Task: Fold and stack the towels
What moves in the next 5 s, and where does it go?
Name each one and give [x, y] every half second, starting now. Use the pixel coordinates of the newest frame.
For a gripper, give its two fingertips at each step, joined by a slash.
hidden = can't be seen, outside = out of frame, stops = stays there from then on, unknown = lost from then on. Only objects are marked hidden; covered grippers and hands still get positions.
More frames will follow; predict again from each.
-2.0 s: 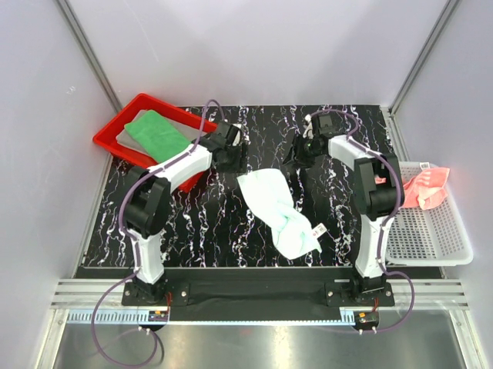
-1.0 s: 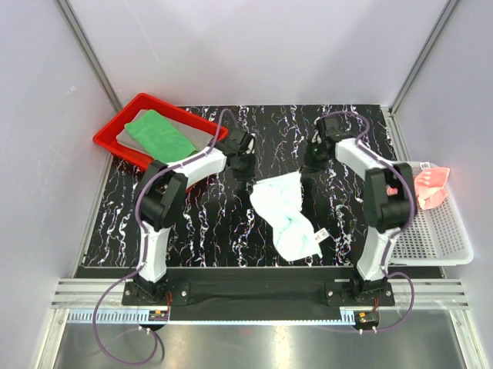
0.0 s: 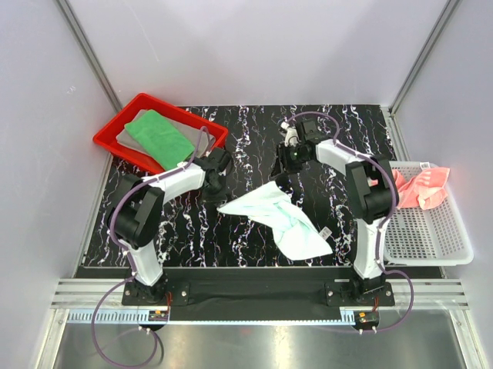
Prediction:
pale mint towel: [282, 221] [282, 221] [282, 221] [282, 221] [282, 221] [281, 216] [281, 192] [297, 162] [285, 199] [280, 187] [276, 178]
robot's left gripper: [219, 205]/[219, 205] [219, 204]/[219, 204] [219, 204]/[219, 204] [219, 204]/[219, 204] [219, 204]/[219, 204] [220, 203]/[220, 203] [236, 140]/[236, 140] [251, 149]/[251, 149] [244, 116]/[244, 116] [250, 109]/[250, 109] [248, 130]/[248, 130]
robot's right gripper: [272, 176]/[278, 176] [271, 180]/[276, 179] [270, 182]/[275, 180] [272, 187]/[280, 185] [271, 188]/[278, 186] [276, 186]/[276, 186] [296, 147]/[296, 147] [352, 149]/[352, 149] [344, 129]/[344, 129] [316, 121]/[316, 121] [309, 130]/[309, 130]

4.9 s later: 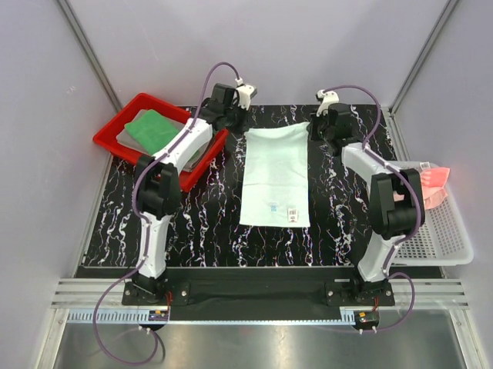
pale mint towel: [276, 177] [276, 185] [276, 193] [276, 197] [276, 197] [276, 197] [276, 197] [277, 198] [277, 198] [277, 198] [276, 204]
robot's left gripper: [248, 128]/[248, 128] [244, 161]/[244, 161] [243, 196]/[243, 196] [239, 208]/[250, 213] [234, 210]/[243, 211] [240, 217]/[243, 217] [242, 217]/[242, 217] [242, 217]/[242, 217] [243, 216]/[243, 216] [246, 202]/[246, 202] [243, 228]/[243, 228]
robot's right gripper: [308, 128]/[308, 128] [311, 161]/[311, 161] [310, 198]/[310, 198] [308, 209]/[313, 210] [306, 215]/[310, 217] [305, 217]/[308, 218] [307, 219]/[307, 219] [309, 220]/[309, 220] [309, 218]/[309, 218] [308, 201]/[308, 201] [312, 223]/[312, 223]

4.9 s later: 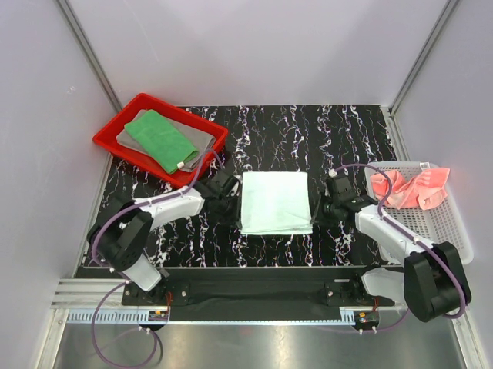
robot's left gripper: [241, 227]/[241, 227] [246, 229]/[246, 229] [244, 230]/[244, 230] [240, 230]/[248, 231] [236, 168]/[248, 171] [240, 172]/[250, 177] [240, 171]/[246, 175] [245, 173]/[245, 173] [245, 173]/[245, 173] [243, 163]/[243, 163] [240, 164]/[240, 164]
robot's right gripper: [312, 221]/[312, 221] [313, 227]/[313, 227] [314, 227]/[314, 227] [315, 225]/[319, 227] [300, 175]/[310, 176] [296, 171]/[305, 170] [301, 177]/[302, 176] [302, 177]/[303, 177] [304, 177]/[304, 177] [307, 163]/[307, 163] [310, 165]/[310, 165]

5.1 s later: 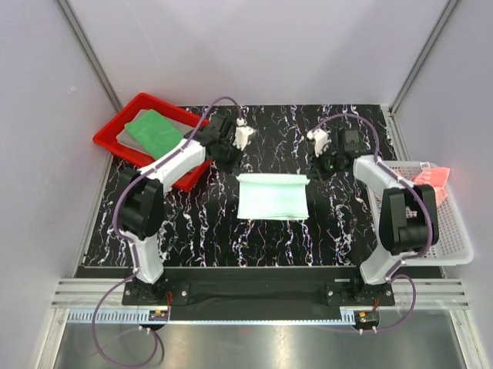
pale mint towel: [273, 197] [273, 202] [273, 204] stops
robot's left gripper: [238, 173]/[238, 173] [239, 194]/[239, 194] [237, 205]/[240, 207] [245, 201]/[251, 204] [241, 212]/[248, 214] [239, 205]/[248, 207] [225, 205]/[236, 205] [231, 206]/[243, 206] [231, 200]/[244, 199] [235, 204]/[246, 203] [243, 206]/[244, 206]
robot's right gripper: [309, 176]/[309, 176] [311, 197]/[311, 197] [308, 212]/[312, 209] [302, 190]/[303, 190] [303, 213]/[304, 213] [283, 197]/[284, 198] [280, 219]/[281, 220] [286, 212]/[287, 212] [298, 221]/[299, 221] [299, 219]/[299, 220] [299, 211]/[300, 212]

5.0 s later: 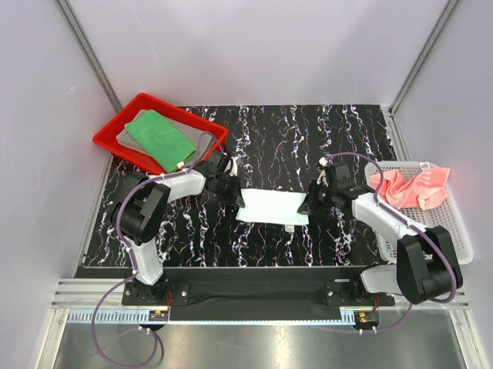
pale mint towel: [272, 208] [267, 208] [233, 193] [198, 162] [177, 144] [172, 140] stops
pink towel: [412, 188] [412, 188] [412, 188] [412, 188] [412, 188] [412, 188] [412, 188] [411, 188] [372, 149] [311, 152] [288, 205]
robot's left gripper: [243, 206]/[244, 206] [238, 204]/[238, 204] [214, 182]/[214, 182] [168, 142]/[168, 142] [144, 114]/[151, 117] [144, 119]/[169, 124] [192, 145]/[219, 151] [204, 158]/[229, 163] [204, 162]/[228, 167] [197, 161]/[222, 166] [215, 187]/[235, 190]
robot's right gripper: [299, 211]/[300, 212] [299, 204]/[301, 204] [299, 199]/[301, 199] [294, 195]/[296, 195] [284, 183]/[286, 184] [280, 177]/[299, 181] [363, 158]/[384, 175] [395, 180]/[415, 197] [395, 150]/[395, 150] [306, 162]/[306, 162] [297, 184]/[306, 186]

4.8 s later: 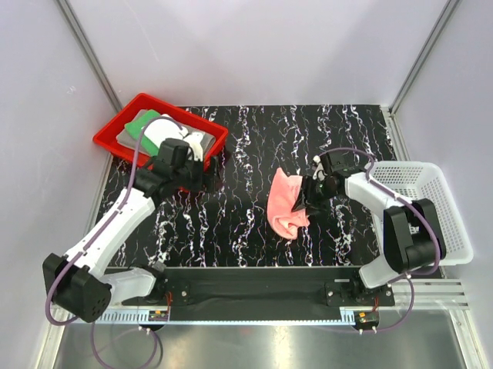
robot's left gripper: [200, 180]/[222, 184] [239, 180]/[255, 183] [265, 195]/[279, 199] [268, 189]/[287, 192] [281, 191]/[285, 191] [257, 189]/[257, 189] [245, 180]/[259, 181] [249, 205]/[262, 212] [257, 207]/[266, 218] [259, 206]/[267, 217] [252, 200]/[252, 200]
robot's right gripper: [293, 210]/[302, 213] [301, 180]/[309, 182] [302, 189]/[306, 191] [302, 185]/[302, 185] [304, 184]/[304, 184] [304, 179]/[304, 179] [290, 179]/[290, 179] [311, 200]/[311, 200] [321, 212]/[322, 213] [321, 211]/[325, 213] [292, 158]/[300, 160]

